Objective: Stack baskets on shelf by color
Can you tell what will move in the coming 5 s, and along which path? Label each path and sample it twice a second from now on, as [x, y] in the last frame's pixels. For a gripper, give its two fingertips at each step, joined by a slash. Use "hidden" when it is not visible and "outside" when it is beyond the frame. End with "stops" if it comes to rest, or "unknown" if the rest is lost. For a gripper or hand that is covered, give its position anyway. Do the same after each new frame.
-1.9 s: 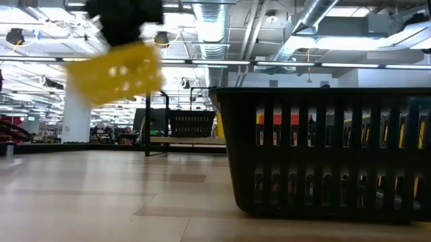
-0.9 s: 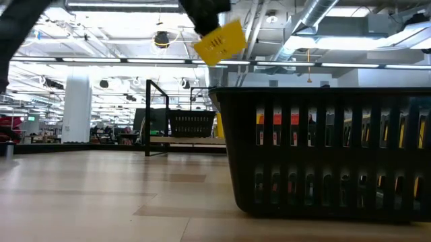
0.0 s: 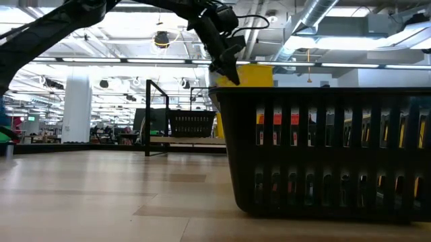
yellow plastic basket: [245, 80] [237, 93] [228, 106] [226, 111] [227, 115] [228, 122] stops
yellow plastic basket: [238, 125] [233, 125] [228, 125] stops
black plastic basket: [191, 124] [184, 123] [177, 123] stops
robot's left gripper: [238, 84]/[238, 84] [225, 92]/[225, 92] [218, 106]/[218, 106] [221, 108]/[221, 108] [224, 107]/[224, 107] [215, 104]/[217, 107] [214, 82]/[215, 75] [217, 65]/[214, 57] [240, 54]/[238, 45] [237, 77]/[230, 67] [262, 79]/[256, 72]

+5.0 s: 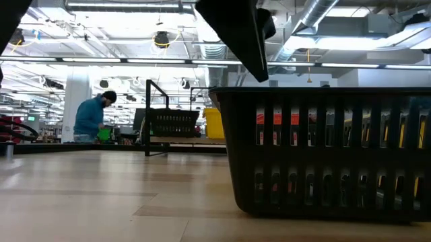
black plastic basket: [331, 153] [331, 153] [331, 153] [331, 153] [331, 153] [331, 153] [276, 98] [233, 57] [209, 34] [182, 65] [176, 91]
robot's left gripper: [262, 79]/[256, 72] [281, 84]/[285, 77] [275, 91]/[281, 85] [256, 97]/[259, 91] [250, 126]/[251, 122] [251, 143]/[251, 141] [240, 123]/[240, 123] [206, 22]/[206, 22] [187, 35]/[187, 35] [169, 65]/[169, 65] [165, 92]/[165, 92]

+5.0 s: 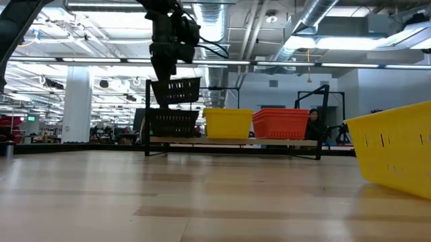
black plastic basket: [176, 91] [173, 101] [172, 102] [171, 104] [170, 115] [170, 121] stops
robot's left gripper: [165, 92]/[165, 92] [165, 98]/[165, 98] [163, 98]/[163, 98] [163, 98]/[163, 98] [164, 97]/[164, 98] [173, 98]/[173, 98] [178, 112]/[178, 113] [180, 123]/[180, 124] [191, 94]/[191, 94] [196, 37]/[196, 37] outside

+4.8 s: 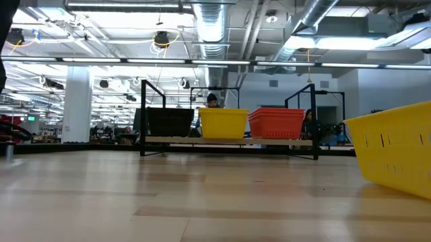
yellow plastic basket: [414, 151] [414, 151] [414, 151] [414, 151] [414, 151] [414, 150] [407, 149] [339, 69] [272, 10] [248, 15] [245, 22]
robot's left gripper: [187, 3]/[187, 3] outside outside outside outside outside outside outside outside outside outside
robot's right gripper: outside outside outside outside/[392, 8] outside/[405, 100] [424, 151]/[404, 152] [403, 168]/[395, 167] [313, 91]/[313, 91] [255, 21]/[255, 21] [234, 23]/[234, 23] [232, 35]/[232, 35]

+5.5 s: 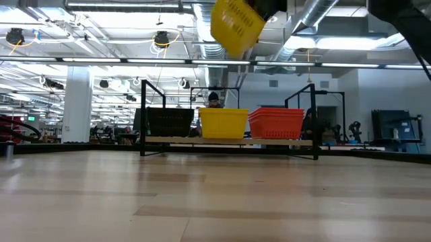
yellow plastic basket: [224, 122] [228, 122] [233, 122] [234, 122] [234, 122] [230, 122] [227, 122] stops
yellow plastic basket: [238, 26] [237, 58] [236, 91] [236, 98] [235, 94] [232, 103] [229, 114] [228, 119] stops
yellow plastic basket: [224, 125] [228, 125] [233, 125] [234, 125] [234, 125] [230, 125] [227, 125] stops
robot's right gripper: [227, 42]/[227, 42] [222, 90]/[222, 90] [226, 102]/[226, 102] [232, 103]/[232, 103] [225, 100]/[225, 100] [227, 111]/[227, 111] [223, 112]/[223, 113] [220, 100]/[220, 101] [226, 86]/[226, 87] [223, 105]/[223, 105] [222, 114]/[222, 114]

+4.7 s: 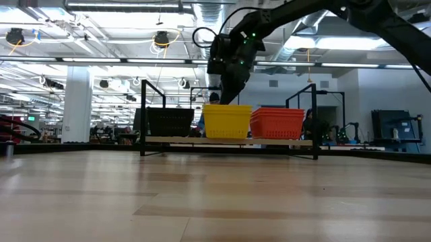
robot's left gripper: outside outside outside outside outside outside outside outside outside outside [173, 9]/[173, 9]
robot's right gripper: [220, 109]/[220, 109] [221, 114]/[221, 114] [223, 115]/[223, 115] [220, 113]/[220, 113] [223, 114]/[223, 114] [230, 115]/[230, 115] [245, 116]/[245, 116] [237, 108]/[237, 108] [208, 81]/[208, 81] [208, 61]/[208, 61] outside

